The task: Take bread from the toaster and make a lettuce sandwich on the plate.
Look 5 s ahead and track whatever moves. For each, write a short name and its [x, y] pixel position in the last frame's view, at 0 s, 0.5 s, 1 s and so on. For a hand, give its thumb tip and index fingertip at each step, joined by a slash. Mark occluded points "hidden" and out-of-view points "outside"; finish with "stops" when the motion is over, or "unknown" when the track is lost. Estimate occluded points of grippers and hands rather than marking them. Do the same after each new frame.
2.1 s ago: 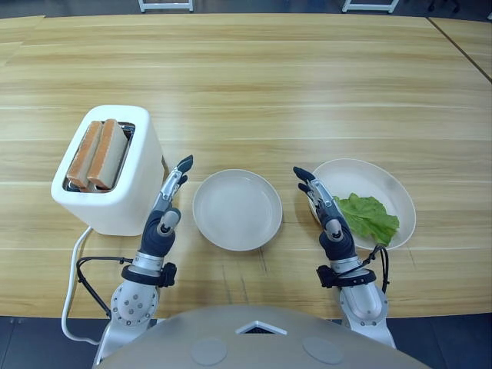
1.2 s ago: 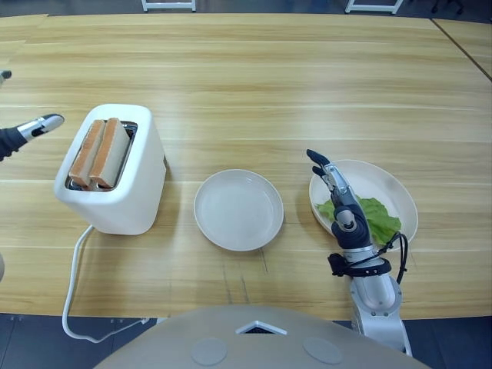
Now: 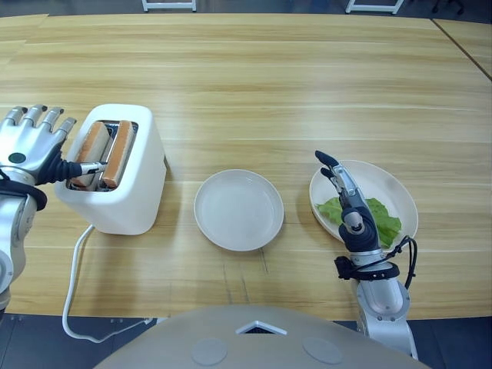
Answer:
white bread slice: [91, 158] [81, 151] [36, 93] [58, 68] [256, 188] [249, 203] [248, 219] [248, 223] stops
white bread slice: [120, 157] [113, 157] [111, 156] [111, 156] [109, 156] [109, 156] [109, 156] [109, 156] [112, 155] [109, 156] [101, 159]
green lettuce leaf: [363, 218] [363, 218] [363, 218] [363, 217] [365, 212] [361, 202] [340, 183] [285, 191] [253, 210] [244, 217] [244, 217]
small grey plate: [238, 210] [238, 210] [238, 210] [238, 210] [238, 210] [238, 210] [245, 221] [248, 224] stops
left robot hand: [106, 166]/[75, 120] [81, 149]/[65, 133] [19, 91]/[2, 80] outside [254, 165]/[245, 154] [243, 184]/[234, 174] [263, 195]/[251, 160] [250, 164]/[227, 91] [147, 165]/[112, 115] [120, 157]/[81, 116] [112, 150]/[99, 131]
right robot hand: [350, 217]/[315, 151] [353, 216]/[320, 150] [363, 205]/[346, 141] [370, 209]/[384, 167] [384, 231]/[384, 207] [384, 208]/[384, 193] [367, 188]/[366, 172] [314, 194]/[311, 179] [277, 216]/[274, 199] [264, 236]/[259, 183] [274, 227]/[273, 168]

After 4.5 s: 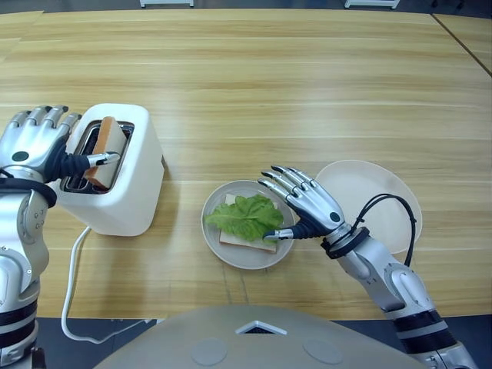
white bread slice: [248, 223] [248, 223] [248, 223] [246, 219] [243, 215] [241, 211] [236, 212] [231, 213] [218, 212] [208, 210] [208, 210]
white bread slice: [108, 156] [101, 159] [48, 83] [115, 127] [183, 172] [251, 216] [245, 209] [238, 203] [228, 204] [215, 199] [214, 200]
green lettuce leaf: [244, 217] [244, 217] [244, 217] [241, 214] [238, 212] [234, 209] [230, 210] [225, 211] [213, 209] [202, 208] [202, 208]
small grey plate: [248, 224] [248, 224] [248, 224] [245, 221] [243, 218] [240, 214] [235, 215] [231, 216] [218, 215] [208, 213] [209, 213]
left robot hand: [120, 156]/[81, 115] [111, 150]/[100, 132] [35, 55]/[19, 38] [110, 101]/[101, 87] [186, 147]/[184, 137] [261, 193]/[266, 187] [254, 187]/[258, 180] [247, 181]/[249, 173] [238, 182]/[239, 174] [221, 179]/[218, 170] [224, 184]/[220, 171]
right robot hand: [264, 237]/[258, 181] [275, 226]/[274, 167] [278, 223]/[278, 163] [278, 251]/[266, 190] [277, 279]/[254, 218] [277, 307]/[242, 245] [266, 294]/[236, 235] [255, 281]/[230, 225] [254, 274]/[230, 217] [242, 280]/[214, 218] [214, 270]/[188, 218]

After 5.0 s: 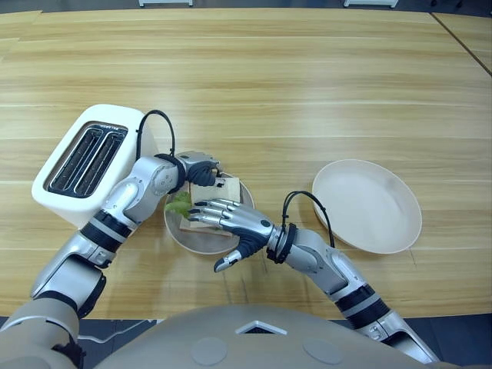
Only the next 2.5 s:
white bread slice: [208, 210] [221, 204] [267, 198] [267, 198] [253, 170] [239, 142]
white bread slice: [214, 200] [228, 195] [276, 189] [277, 189] [261, 161] [246, 133]
green lettuce leaf: [202, 208] [216, 201] [263, 194] [263, 194] [250, 165] [236, 137]
small grey plate: [209, 213] [221, 205] [268, 198] [268, 198] [254, 170] [240, 141]
left robot hand: [224, 184]/[220, 171] [262, 161]/[261, 107] [257, 128]/[247, 55] [237, 234]/[244, 216] [235, 208]/[236, 194] [233, 183]/[228, 172]
right robot hand: [214, 270]/[188, 218] [224, 248]/[201, 206] [262, 235]/[239, 187] [299, 241]/[291, 223] [272, 214]/[269, 199] [245, 187]/[246, 175]

